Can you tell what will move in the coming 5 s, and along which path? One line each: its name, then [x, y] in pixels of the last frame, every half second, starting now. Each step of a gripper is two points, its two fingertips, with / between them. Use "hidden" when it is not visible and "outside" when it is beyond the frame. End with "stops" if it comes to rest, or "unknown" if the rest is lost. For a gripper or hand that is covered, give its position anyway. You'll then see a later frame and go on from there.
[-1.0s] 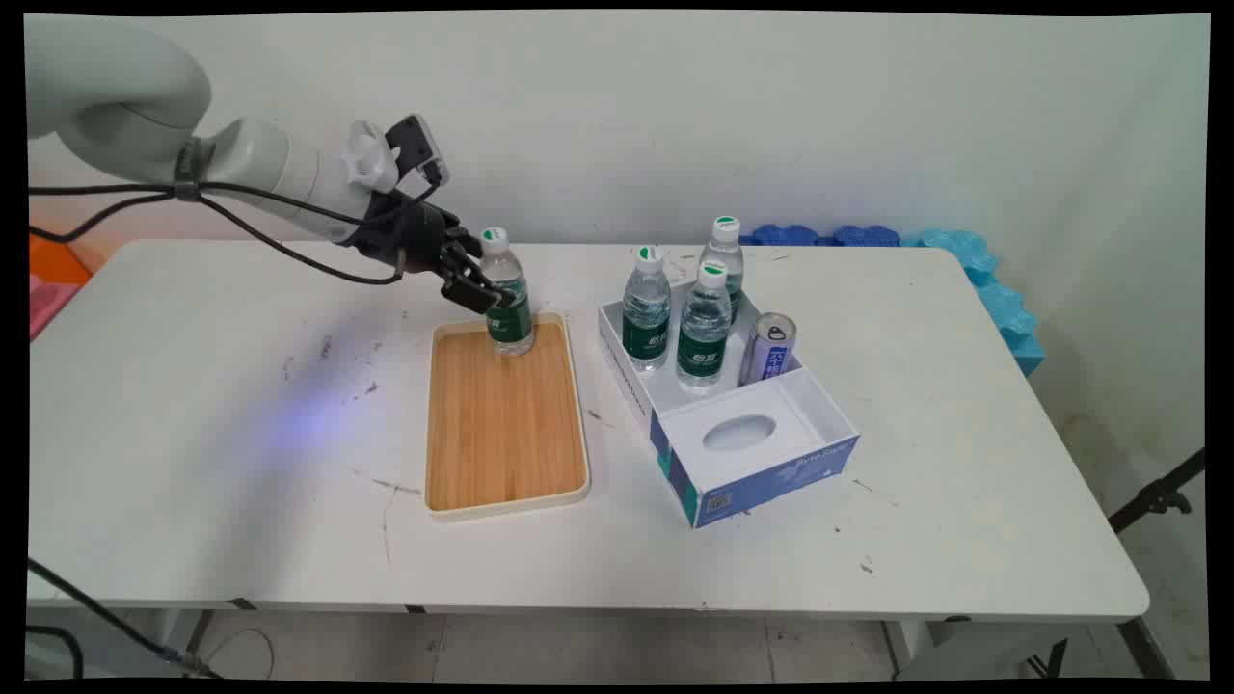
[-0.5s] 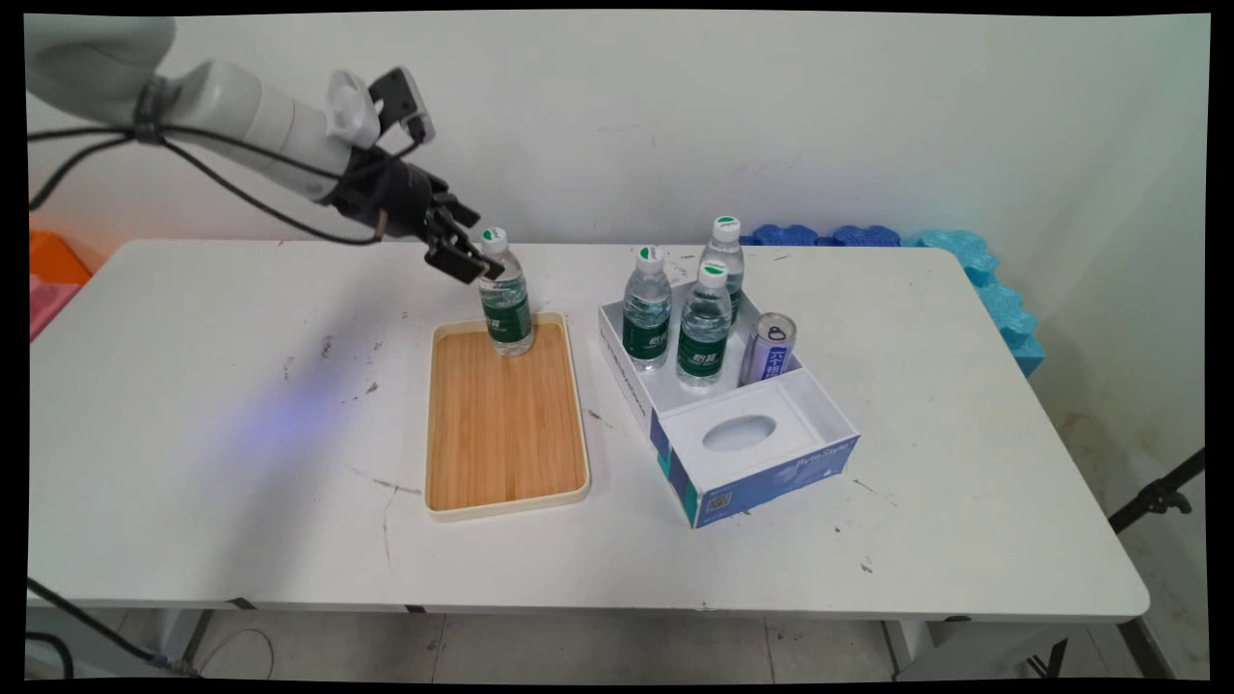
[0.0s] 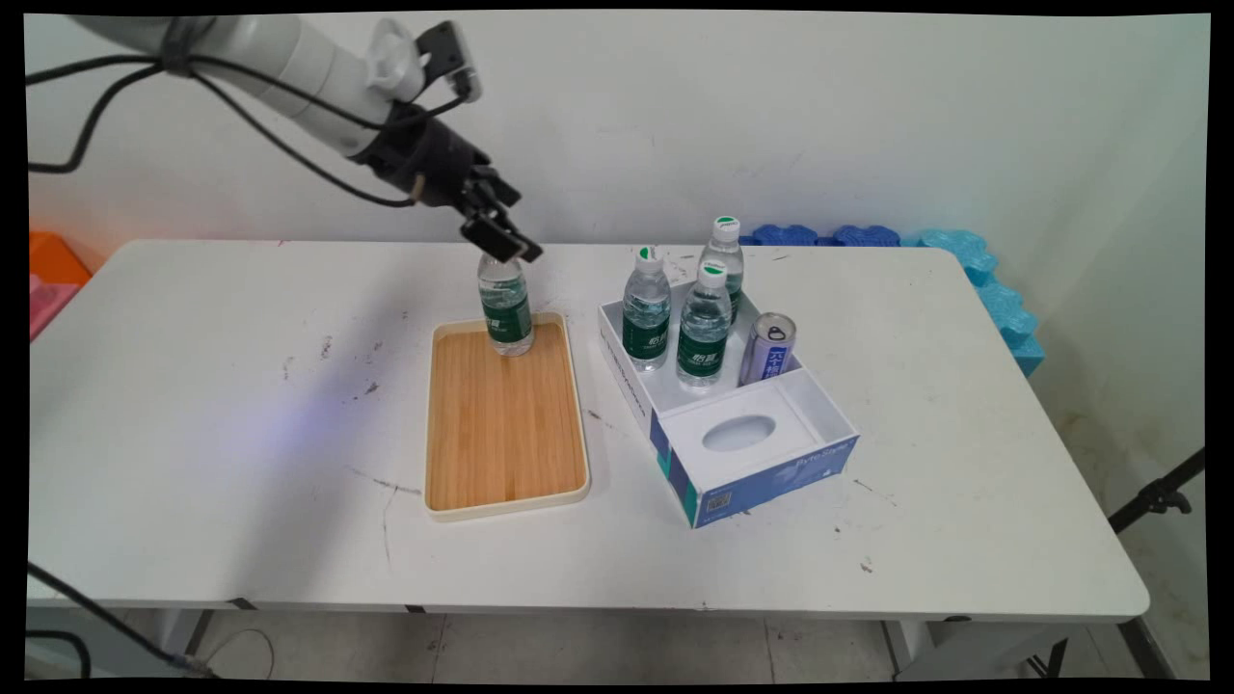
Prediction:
clear water bottle with green label: [646, 310] [646, 310] [646, 310] [647, 310] [649, 308] [651, 307] [627, 293] [589, 273] [543, 274] [483, 284] [442, 289]
black robot gripper: [538, 253]/[519, 197] [610, 278]/[596, 218] [636, 304]/[631, 246] [653, 321]/[653, 266] [656, 319]/[656, 273] [660, 317]/[658, 279] [637, 301]/[635, 267] [600, 279]/[598, 245] [553, 280]/[550, 245] [494, 288]/[488, 251] [454, 293]/[444, 255]

